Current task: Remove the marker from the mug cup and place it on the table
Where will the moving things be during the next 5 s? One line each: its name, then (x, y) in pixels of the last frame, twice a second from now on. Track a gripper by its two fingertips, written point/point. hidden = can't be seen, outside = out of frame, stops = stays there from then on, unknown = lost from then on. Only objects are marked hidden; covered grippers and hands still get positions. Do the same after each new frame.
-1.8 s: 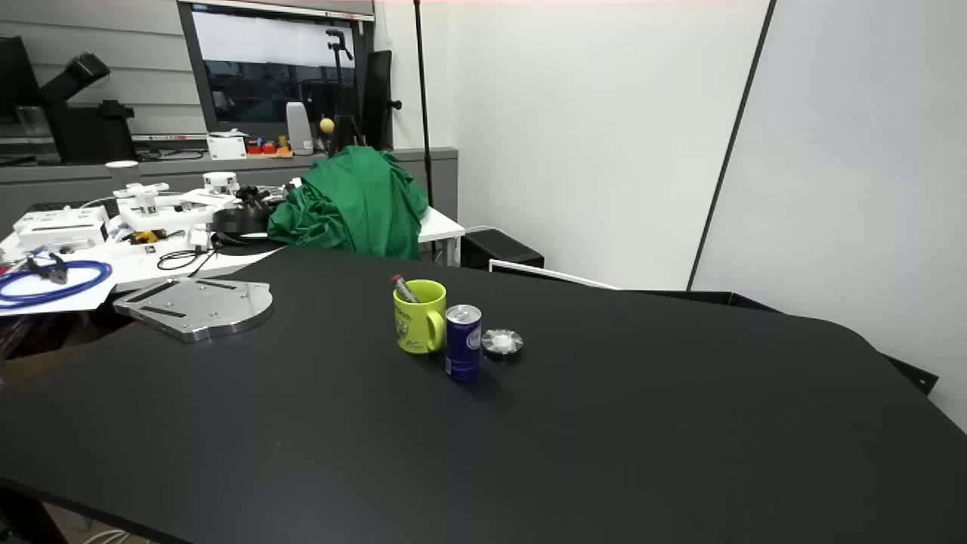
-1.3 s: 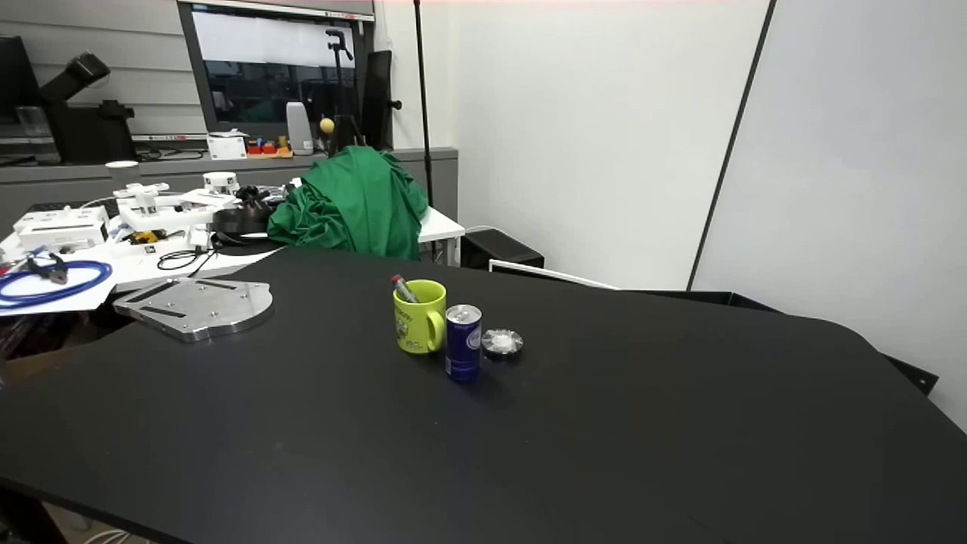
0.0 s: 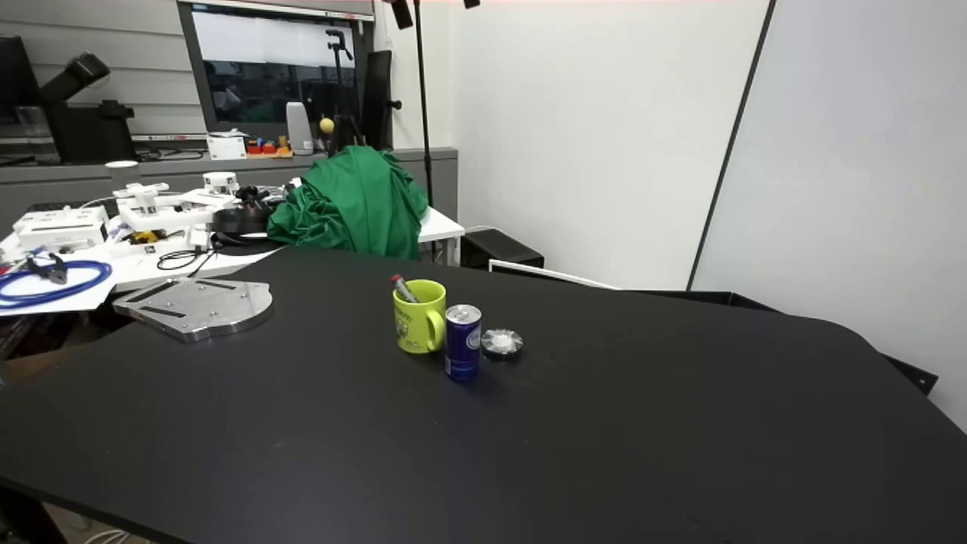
gripper: (471, 5)/(410, 25) (421, 97)/(372, 116) (393, 156)/(351, 183) (389, 201)/(351, 233) (392, 216)/(353, 247) (406, 236)/(366, 263) (418, 249)/(377, 276) (422, 256)/(381, 283) (424, 266)/(393, 285) (416, 276)/(407, 282) (419, 276)/(404, 285)

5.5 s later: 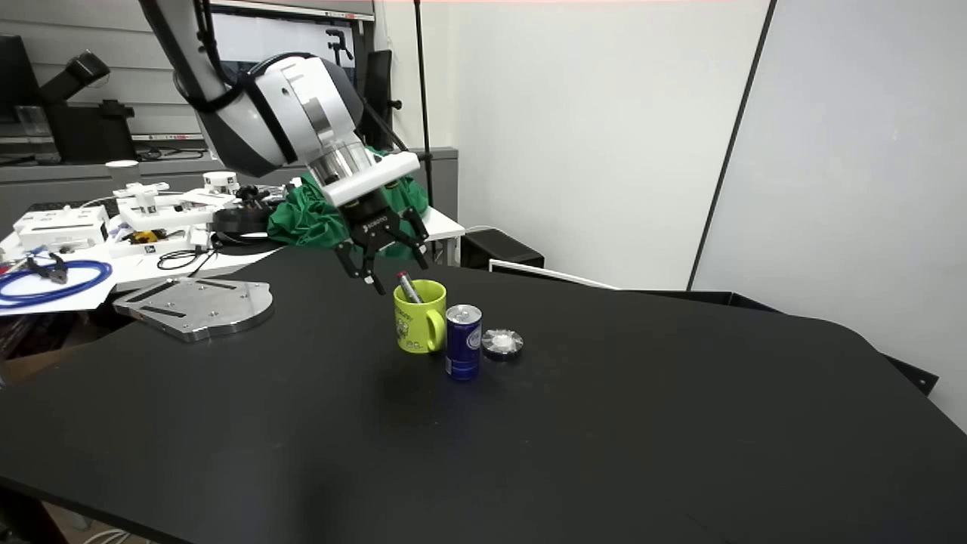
gray marker with red cap: (417, 304) (418, 304) (419, 305) (419, 302) (422, 269) (430, 206) (474, 195) (545, 252) (589, 333) (601, 420) (609, 471)
gripper: (422, 268)/(385, 291) (417, 274)/(388, 292) (407, 281)/(397, 288) (407, 280)/(397, 286) (411, 245)/(400, 251) (421, 177)/(408, 183) (459, 160)/(446, 165) (541, 212)/(527, 217) (593, 304)/(577, 309) (603, 397)/(587, 401) (594, 389)/(556, 394)

